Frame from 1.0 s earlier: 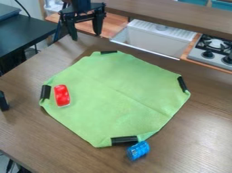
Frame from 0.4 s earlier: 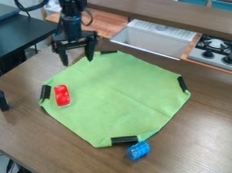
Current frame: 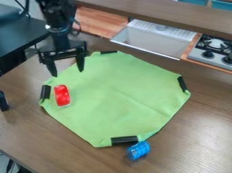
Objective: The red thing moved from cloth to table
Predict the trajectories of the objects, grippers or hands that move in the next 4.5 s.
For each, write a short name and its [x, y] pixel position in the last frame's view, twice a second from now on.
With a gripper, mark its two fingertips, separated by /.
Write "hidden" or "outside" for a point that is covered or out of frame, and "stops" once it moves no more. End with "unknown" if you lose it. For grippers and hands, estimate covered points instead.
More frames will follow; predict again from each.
red and white toy sushi: [62, 96] [62, 96] [62, 96] [61, 96] [60, 85] [63, 60] [65, 49] [66, 47] [65, 50] [65, 52]
black robot gripper: [55, 77]/[81, 72] [47, 85]/[74, 81] [44, 95]/[71, 91] [46, 101]/[70, 96] [51, 91]/[68, 85] [54, 66]/[71, 61] [56, 54]/[72, 50] [58, 52]/[73, 47] [58, 53]/[75, 47] [59, 53]/[76, 47]

